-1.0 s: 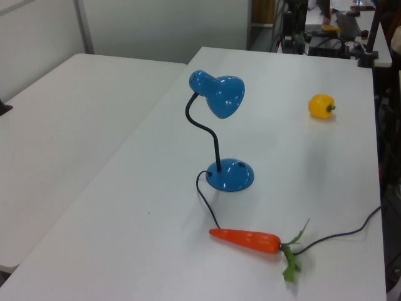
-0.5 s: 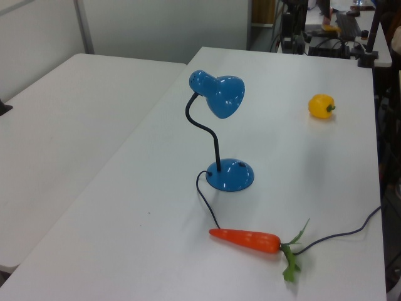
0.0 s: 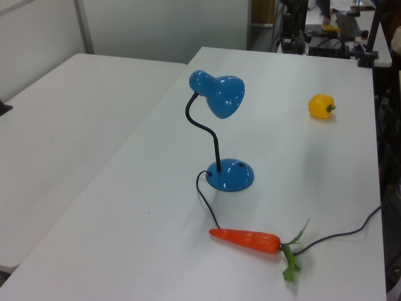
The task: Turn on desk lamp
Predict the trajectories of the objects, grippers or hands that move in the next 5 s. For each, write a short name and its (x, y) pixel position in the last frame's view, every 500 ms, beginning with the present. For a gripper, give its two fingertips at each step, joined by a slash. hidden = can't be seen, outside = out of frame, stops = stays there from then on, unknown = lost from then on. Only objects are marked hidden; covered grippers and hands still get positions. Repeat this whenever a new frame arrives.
gripper: (295, 38)/(288, 50) (293, 43)/(289, 51) (291, 50)/(291, 50) (279, 71)/(279, 71) (268, 113)/(268, 113) (257, 144)/(258, 145) (247, 160)/(247, 160) (244, 160)/(244, 160) (243, 161)/(243, 161) (243, 161)/(243, 161) (240, 162)/(240, 162)

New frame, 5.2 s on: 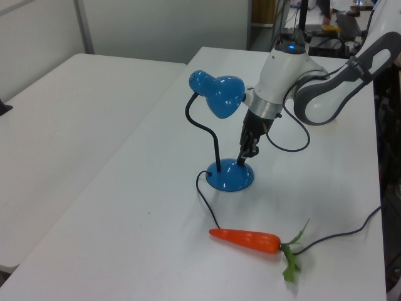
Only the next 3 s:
gripper: (240, 162)/(240, 162) (239, 163)/(239, 163) (237, 163)/(237, 163) (244, 158)/(244, 159) (271, 124)/(271, 124) (284, 69)/(284, 69) (293, 45)/(292, 48)

